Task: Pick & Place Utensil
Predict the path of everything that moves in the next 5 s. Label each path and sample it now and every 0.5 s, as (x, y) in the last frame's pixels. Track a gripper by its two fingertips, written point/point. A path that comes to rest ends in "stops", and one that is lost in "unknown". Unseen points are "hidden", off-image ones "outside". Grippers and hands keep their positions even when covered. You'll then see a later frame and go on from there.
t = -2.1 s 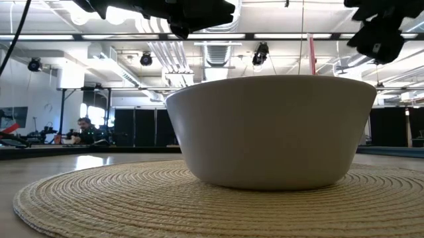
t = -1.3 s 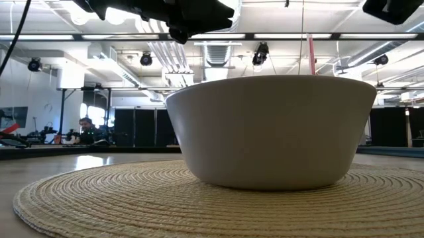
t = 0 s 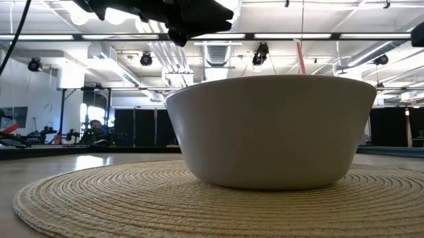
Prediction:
metal spoon with red handle: hidden hidden hidden hidden hidden hidden hidden (408, 15) (355, 7) (313, 1) hidden
robot's left gripper: (227, 26)/(230, 16) (226, 28)/(229, 18) (226, 29)/(229, 19) (226, 29)/(229, 19) (226, 29)/(229, 19) (225, 32)/(228, 22) (225, 32)/(229, 18) (225, 32)/(230, 16) (232, 9)/outside outside outside

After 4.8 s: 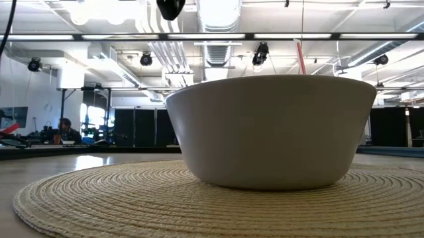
metal spoon with red handle: hidden hidden (248, 22) (241, 31) (235, 41) (229, 37) (226, 31) (226, 29) (226, 26) (224, 25) (220, 23)
robot's left gripper: outside outside (207, 8)/outside (195, 43)/(199, 34) (199, 46)/(204, 37) (199, 46)/(204, 36) (199, 46)/(204, 37) (200, 45)/(200, 44) (202, 41)/(202, 41) (200, 42)/(200, 42) (194, 42)/(194, 42)
robot's right gripper: outside outside (246, 22)/(246, 22) (236, 48)/(236, 48) (230, 48)/(230, 48) (226, 38)/(226, 38) (222, 35)/(221, 34) (222, 34)/(221, 34) (223, 37)/(219, 32) (225, 38)/(218, 27) (233, 13)/outside

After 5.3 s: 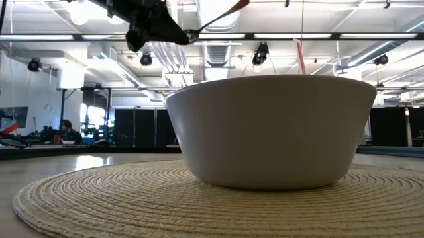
metal spoon with red handle: (215, 20) (203, 17) (195, 13) (194, 10) (199, 5) (201, 2) (201, 1) (201, 1) (201, 2) (201, 5) (204, 8)
robot's left gripper: (185, 40)/(185, 40) (176, 35)/(176, 35) (180, 32)/(180, 32) (184, 28)/(184, 28) (196, 19)/(196, 19) (199, 6)/(199, 6) (199, 6)/(199, 6) (199, 6)/(199, 6) (199, 7)/(199, 7) (198, 11)/(198, 7) (199, 16)/(198, 9)

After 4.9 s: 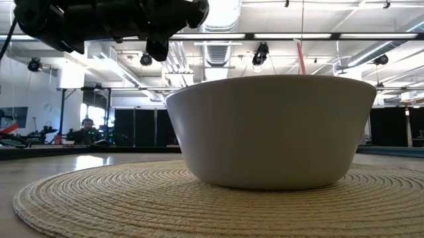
metal spoon with red handle: (201, 8) (218, 7) (233, 5) (243, 4) (250, 12) (260, 24) (239, 19) (221, 25) (222, 50) (227, 66) (227, 75)
robot's left gripper: (199, 15)/(198, 9) (199, 23)/(198, 9) (199, 23)/(198, 9) (199, 23)/(198, 10) (199, 24)/(198, 11) (199, 27)/(198, 13) (199, 26)/(198, 13) (199, 26)/(198, 13) (195, 25)/(193, 12) (190, 29)/(188, 16) (190, 30)/(188, 17)
robot's right gripper: outside outside outside outside outside outside outside outside (224, 22)/(224, 22) (226, 39)/(226, 39) (223, 58)/(223, 58)

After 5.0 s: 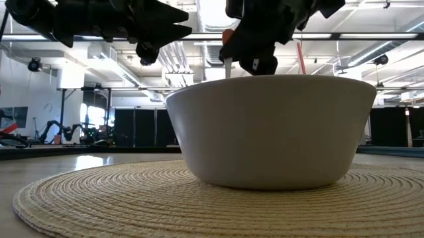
robot's left gripper: (190, 30)/(188, 17) (190, 30)/(188, 18) (190, 30)/(188, 18) (190, 30)/(188, 18) (190, 30)/(188, 18) (190, 30)/(188, 18) (190, 30)/(188, 18) (181, 20)/(178, 6) (148, 3)/outside outside (106, 22)/(106, 22)
robot's right gripper: (223, 58)/(223, 58) (223, 75)/(223, 75) (227, 89)/(227, 92) (228, 93)/(229, 99) (225, 85)/(227, 96) (228, 78)/(230, 90) (233, 42)/(232, 56) outside outside outside outside

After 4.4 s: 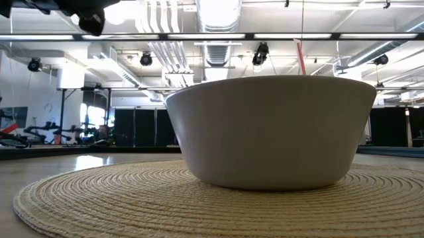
robot's left gripper: outside (107, 16)/(107, 15) (104, 37)/(104, 37) (102, 51)/(102, 51) (103, 47)/(102, 47) (102, 52)/(102, 52) (102, 53)/(102, 52) (101, 61)/(101, 61) (99, 75)/(99, 75) (102, 58)/(102, 57) (101, 57)/(101, 57)
robot's right gripper: outside outside outside (336, 2)/(336, 2) (343, 11)/(343, 11) (352, 13)/(352, 13) (330, 44)/(330, 44) (327, 66)/(327, 66) stops

